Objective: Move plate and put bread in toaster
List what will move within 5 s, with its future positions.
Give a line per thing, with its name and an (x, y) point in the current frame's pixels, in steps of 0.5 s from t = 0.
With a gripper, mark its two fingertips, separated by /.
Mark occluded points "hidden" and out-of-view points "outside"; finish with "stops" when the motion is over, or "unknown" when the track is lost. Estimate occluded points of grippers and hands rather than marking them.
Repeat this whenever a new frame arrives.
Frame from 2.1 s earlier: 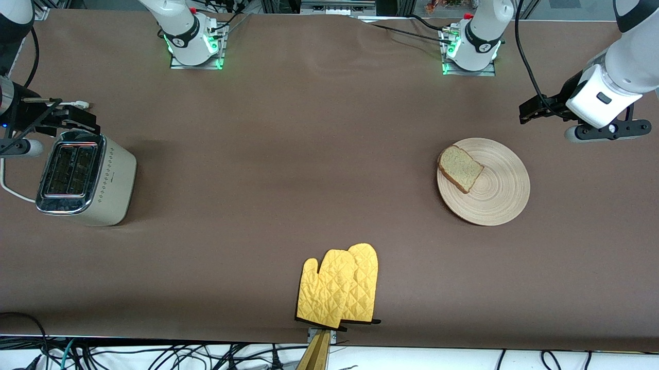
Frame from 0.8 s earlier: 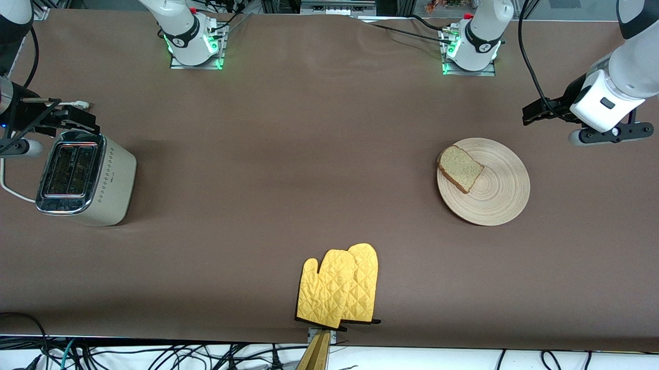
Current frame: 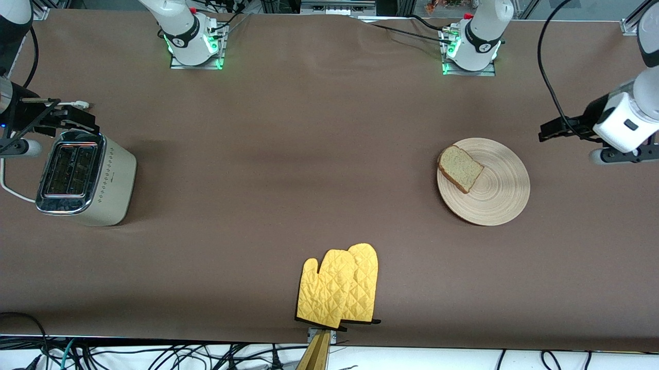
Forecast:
round wooden plate: (483, 181) (483, 181) (483, 181) (483, 181) (483, 181) (483, 181) (483, 181) (482, 180) (482, 180) (477, 177) (453, 177)
slice of bread: (460, 168) (460, 168) (460, 168) (460, 168) (460, 168) (460, 168) (460, 168) (460, 166) (460, 165) (455, 162) (433, 160)
robot's left gripper: (542, 138)/(579, 136) (550, 158)/(580, 159) (553, 178)/(572, 181) (535, 181)/(547, 186) (518, 181)/(527, 187) (514, 177)/(522, 186) (516, 172)/(519, 177) (511, 174)/(512, 176) (510, 174)/(511, 175) (508, 172)/(508, 174) (496, 173)/(496, 174)

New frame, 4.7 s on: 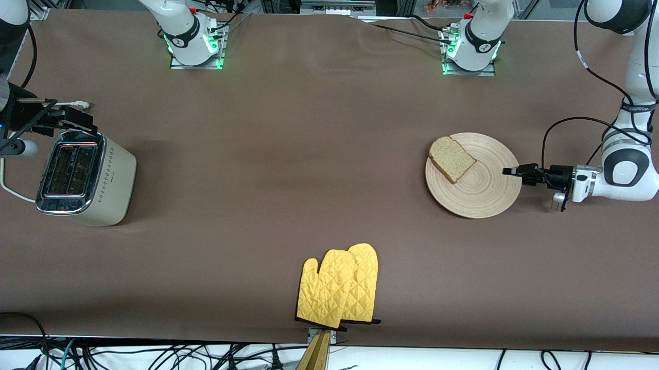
round wooden plate: (474, 175) (441, 178) (401, 180) (335, 178) (302, 177) (306, 182) stops
slice of bread: (451, 159) (422, 161) (384, 163) (319, 164) (286, 166) (290, 171) stops
robot's left gripper: (504, 171)/(504, 172) (489, 175)/(489, 176) (435, 180)/(435, 181) (366, 174)/(366, 174) (335, 169)/(336, 170) (338, 174)/(340, 174) (338, 175)/(346, 177) (362, 186)/(372, 189) (417, 175)/(437, 181) (468, 138)/(500, 148) (529, 125)/(570, 132)
robot's right gripper: (55, 133)/(94, 132) (55, 133)/(94, 132) (55, 133)/(94, 132) (55, 134)/(94, 133) (55, 134)/(94, 133) (55, 134)/(94, 133) (55, 134)/(94, 133) (57, 137)/(95, 136) (67, 146)/(104, 145) (106, 151)/(141, 153) (196, 150)/(224, 166)

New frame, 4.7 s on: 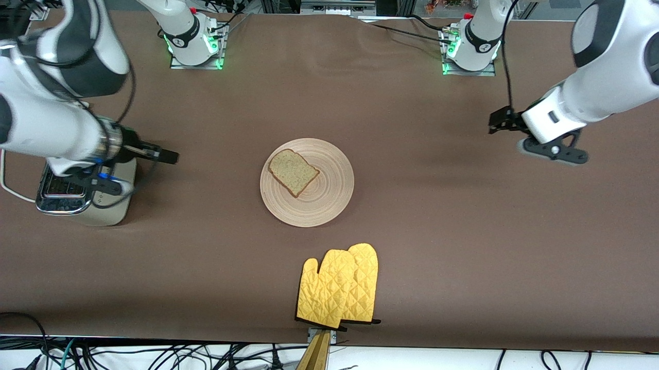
robot's left gripper: (493, 130)/(529, 138) (540, 127)/(582, 132) (543, 130)/(584, 135) stops
robot's right gripper: (144, 148)/(176, 158) (221, 153)/(247, 171) (244, 154)/(266, 174) (254, 153)/(275, 171) (263, 147)/(283, 164) (268, 144)/(288, 161) (270, 144)/(290, 161) (272, 147)/(289, 162) (272, 148)/(289, 163) (277, 153)/(287, 162) (282, 157)/(282, 158)

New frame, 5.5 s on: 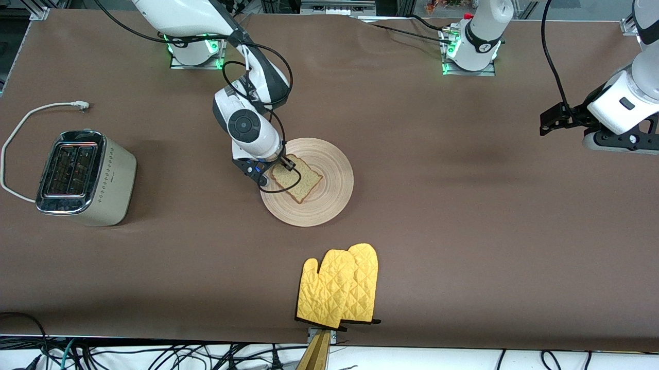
slice of bread: (295, 178) (279, 175) (234, 165) (166, 154) (97, 144) (63, 157) (55, 165) (43, 168) (38, 169) (42, 169) (50, 171)
robot's left gripper: (543, 131)/(583, 135) (543, 131)/(583, 135) (543, 132)/(583, 135) (543, 132)/(583, 135) (543, 132)/(583, 135) (542, 131)/(583, 134) (539, 130)/(580, 132) (546, 130)/(587, 131) (554, 130)/(595, 130) (558, 131)/(599, 130) (562, 133)/(603, 132)
robot's right gripper: (283, 160)/(284, 161) (269, 157)/(270, 158) (217, 149)/(218, 150) (138, 136)/(140, 137) (68, 131)/(69, 131) (32, 143)/(34, 143) (21, 154)/(23, 154) (9, 156)/(11, 157) (4, 156)/(6, 156) (7, 158)/(10, 158) (18, 162)/(19, 162)

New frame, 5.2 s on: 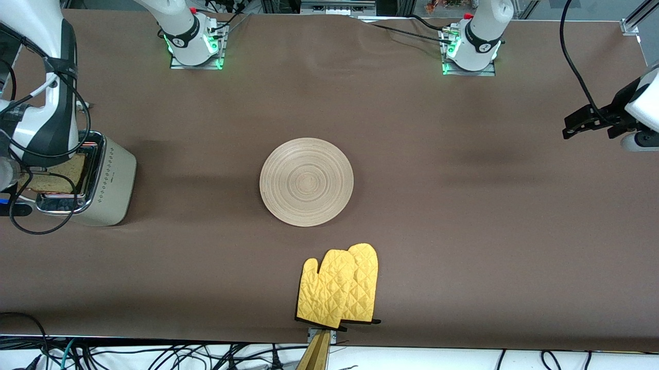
slice of bread: (54, 172) (61, 172) (64, 171) (64, 170) (63, 170) (61, 170) (60, 170) (62, 171) (66, 172) (73, 171) (76, 171)
robot's left gripper: (566, 135)/(608, 134) (579, 135)/(621, 133) (577, 137)/(619, 134) stops
robot's right gripper: (21, 163)/(23, 163) (31, 164)/(33, 164) (35, 156)/(37, 156) (32, 151)/(33, 151) (29, 150)/(31, 150) (29, 160)/(31, 160) (30, 163)/(32, 163) (34, 160)/(35, 161) (40, 157)/(42, 158) (55, 161)/(57, 162) (67, 165)/(69, 166)

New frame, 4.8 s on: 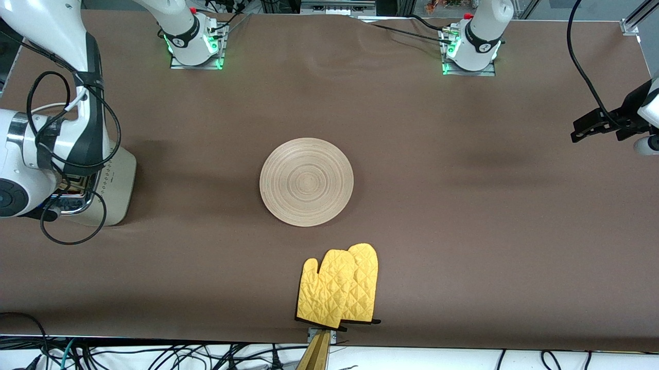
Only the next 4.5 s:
robot's left gripper: (574, 138)/(616, 136) (574, 138)/(616, 136) (574, 138)/(616, 136) (574, 138)/(616, 136) (574, 138)/(616, 136) (579, 138)/(621, 136) (580, 138)/(622, 136) (581, 139)/(624, 136) (581, 140)/(624, 138) (585, 140)/(629, 138)
robot's right gripper: (59, 161)/(61, 162) (74, 169)/(75, 169) (74, 170)/(77, 171) (58, 171)/(89, 179) (36, 169)/(77, 174) (70, 167)/(111, 167) (104, 170)/(145, 165) (79, 169)/(120, 164) (48, 152)/(89, 151) (57, 146)/(96, 144)

